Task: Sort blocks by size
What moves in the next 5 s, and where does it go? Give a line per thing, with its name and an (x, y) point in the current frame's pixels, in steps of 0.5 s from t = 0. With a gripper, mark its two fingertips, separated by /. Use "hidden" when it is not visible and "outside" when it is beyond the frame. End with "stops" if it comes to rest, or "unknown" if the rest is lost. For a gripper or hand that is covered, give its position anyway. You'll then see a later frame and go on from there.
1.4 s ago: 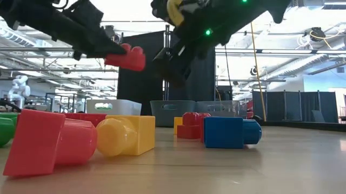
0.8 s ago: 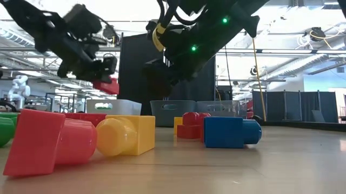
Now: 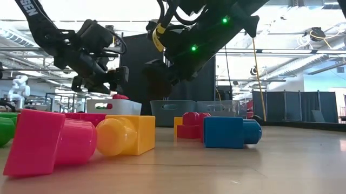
robot's left gripper: (111, 92)/(119, 91) (116, 86)/(124, 85) (118, 66)/(123, 63) (119, 60)/(122, 56) (119, 59)/(122, 55) (119, 59)/(122, 54) (120, 57)/(122, 52) (118, 62)/(118, 55) (92, 84)/(85, 76) (28, 106)/(16, 95) (14, 119)/(2, 114)
robot's right gripper: (146, 97)/(164, 85) (154, 101)/(169, 87) (158, 92)/(172, 83) (171, 102)/(181, 93) (182, 82)/(189, 79) (191, 93)/(196, 94) (207, 80)/(207, 87) (209, 83)/(208, 89) (204, 88)/(206, 90) (202, 90)/(205, 90) (202, 89)/(204, 90)

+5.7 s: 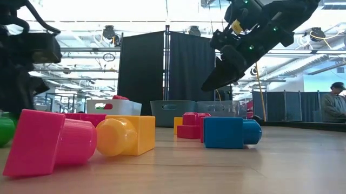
green two-stud block: (11, 121) (90, 116) (126, 119) hidden hidden hidden hidden (147, 122) (149, 122) (147, 111) (158, 79)
robot's left gripper: (25, 126)/(24, 126) (80, 97)/(80, 97) (113, 78)/(113, 78) (125, 95)/(131, 94) (139, 109)/(152, 108) (134, 113)/(150, 113) (132, 127)/(149, 126) (140, 125)/(149, 124) (142, 125)/(150, 125) (138, 115)/(144, 114) (151, 83)/(155, 77)
robot's right gripper: (201, 89)/(204, 90) (188, 64)/(188, 68) (186, 61)/(186, 63) (185, 61)/(186, 64) (191, 74)/(193, 76) (197, 83)/(197, 84) (196, 82)/(197, 82) (195, 81)/(197, 83) (195, 81)/(197, 83) (192, 77)/(191, 74) (183, 71)/(178, 65)

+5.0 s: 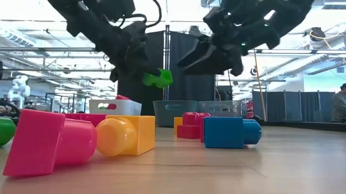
green two-stud block: (158, 79) (164, 69) (163, 72) (163, 72) (171, 79) (177, 89) hidden hidden hidden hidden hidden
robot's left gripper: (151, 83)/(155, 77) (157, 74)/(160, 66) (156, 77)/(159, 70) (157, 77)/(161, 68) (153, 65)/(159, 49) (146, 59)/(153, 45) (131, 71)/(135, 60) (102, 77)/(100, 67) (30, 75)/outside (11, 123)/outside outside
robot's right gripper: (183, 71)/(178, 65) (167, 81)/(163, 68) (163, 76)/(161, 67) (164, 75)/(163, 69) (170, 81)/(170, 75) (176, 89)/(178, 88) (175, 90)/(180, 89) (170, 89)/(174, 88) (160, 81)/(164, 82) (154, 73)/(158, 76) (153, 70)/(156, 74)

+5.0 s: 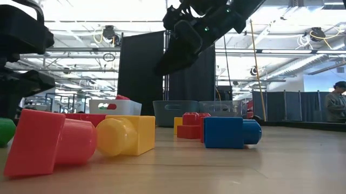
green two-stud block: (3, 132) (25, 109) (75, 81) (130, 53) (144, 47) (146, 48) (145, 47) (150, 61) (162, 79) (174, 88) (179, 94)
robot's left gripper: outside (13, 134)/outside (74, 86)/(66, 77) (127, 71)/(124, 60) (142, 66)/(141, 56) (144, 61)/(142, 49) (147, 61)/(144, 46) (142, 54)/(139, 41) (134, 31)/(133, 14) (127, 47)/(128, 40) (133, 53)/(137, 48)
robot's right gripper: (153, 71)/(156, 74) (154, 67)/(154, 66) (159, 56)/(150, 50) (153, 46)/(142, 33) (147, 46)/(139, 34) (147, 46)/(141, 38) (147, 47)/(142, 40) (148, 51)/(145, 45) (159, 73)/(158, 67) (171, 87)/(172, 85) (176, 91)/(179, 90)

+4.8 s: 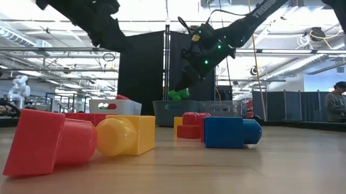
translucent gray bin: (223, 114) (223, 114) (223, 114) (228, 113) (228, 113) (228, 113) (229, 113) (235, 113) (245, 114) (250, 115) (250, 115)
robot's left gripper: (128, 53)/(132, 49) (139, 63)/(143, 59) (142, 81)/(148, 79) (143, 83)/(148, 82) (142, 84)/(148, 82) (143, 84)/(148, 82) (143, 84)/(149, 82) (144, 83)/(149, 81) (144, 82)/(150, 79) (124, 89)/(125, 86) (152, 78)/(148, 76)
robot's right gripper: (175, 90)/(177, 89) (185, 94)/(190, 93) (200, 101)/(204, 101) (205, 97)/(208, 97) (232, 95)/(235, 96) (237, 102)/(241, 102) (241, 103)/(244, 103) (239, 114)/(241, 114) (232, 106)/(234, 104) (219, 80)/(221, 81) (211, 80)/(211, 82)

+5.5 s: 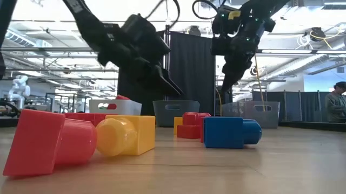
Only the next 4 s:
yellow block: (183, 126) (183, 126) (183, 126) (175, 126) stops
robot's left gripper: (182, 94)/(177, 94) (196, 116)/(190, 118) (197, 122)/(192, 124) (194, 124)/(193, 124) (193, 122)/(193, 122) (190, 98)/(189, 95) (187, 110)/(185, 107) (178, 113)/(177, 110) (159, 90)/(160, 88)
robot's right gripper: (223, 89)/(223, 91) (232, 91)/(231, 94) (227, 87)/(226, 90) (219, 104)/(220, 105) (215, 103)/(215, 104) (217, 104)/(216, 105) (209, 111)/(197, 106) (208, 133)/(193, 128) (206, 132)/(198, 130)

